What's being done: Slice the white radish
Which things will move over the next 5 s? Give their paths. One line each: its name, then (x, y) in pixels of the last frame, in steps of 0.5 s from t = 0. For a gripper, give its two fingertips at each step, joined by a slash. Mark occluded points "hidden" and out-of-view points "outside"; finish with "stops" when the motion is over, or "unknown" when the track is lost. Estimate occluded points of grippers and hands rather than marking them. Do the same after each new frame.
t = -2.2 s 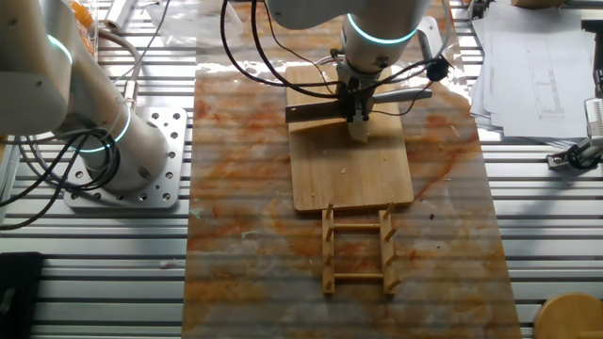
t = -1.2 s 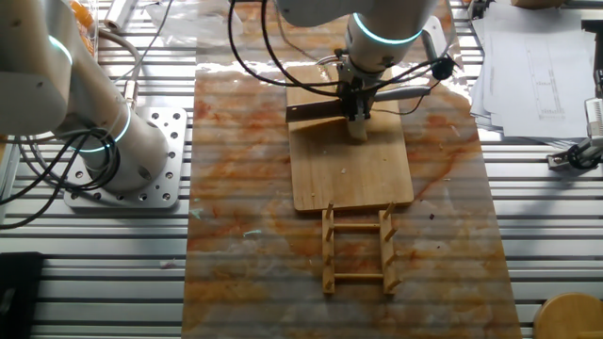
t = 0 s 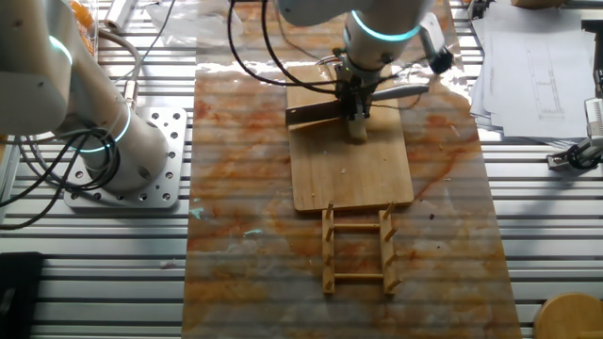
steel kitchen knife: (351, 105) (352, 108) (352, 106) (352, 107) (358, 111) (360, 113) (360, 113) (359, 113) (358, 110) (363, 115) (372, 120)
gripper: (341, 114)/(341, 115) (344, 117)/(344, 117) (343, 113)/(343, 114) (345, 117)/(345, 117) (351, 121)/(352, 121) (352, 120)/(352, 121) (351, 125)/(351, 125) (349, 124)/(349, 124) (347, 120)/(347, 120) (357, 124)/(357, 124) (364, 129)/(365, 129)

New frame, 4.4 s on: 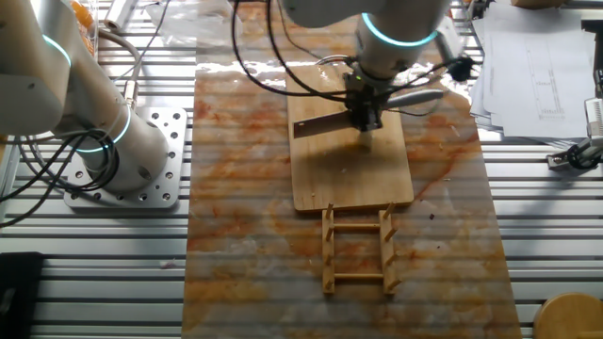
steel kitchen knife: (361, 114) (370, 119) (374, 121) (374, 121) (373, 121) (366, 125) (362, 128) (364, 125) (368, 126) (372, 127) (373, 129)
gripper: (350, 123)/(351, 124) (359, 125)/(359, 125) (365, 130)/(365, 130) (364, 128)/(364, 129) (363, 128)/(363, 129) (358, 130)/(358, 130) (351, 136)/(351, 136) (353, 132)/(353, 133) (360, 134)/(360, 134) stops

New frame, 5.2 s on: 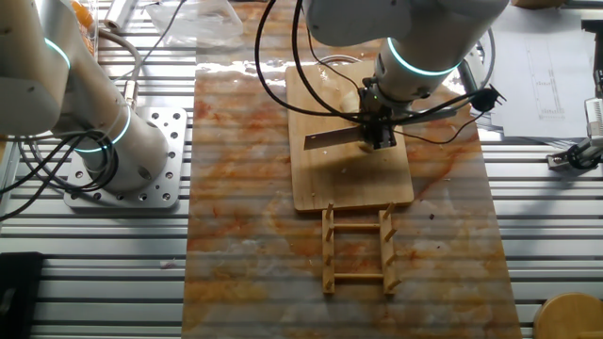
steel kitchen knife: (373, 129) (373, 131) (373, 131) (373, 132) (372, 131) (371, 130) (369, 128) (366, 126) (364, 123) (359, 108) (356, 92)
gripper: (364, 137)/(364, 138) (363, 139)/(364, 139) (361, 143)/(361, 143) (362, 140)/(362, 141) (362, 139)/(362, 139) (359, 136)/(359, 136) (355, 137)/(355, 137) (352, 144)/(352, 144) (352, 132)/(353, 133) (348, 112)/(348, 113) (347, 99)/(347, 100)

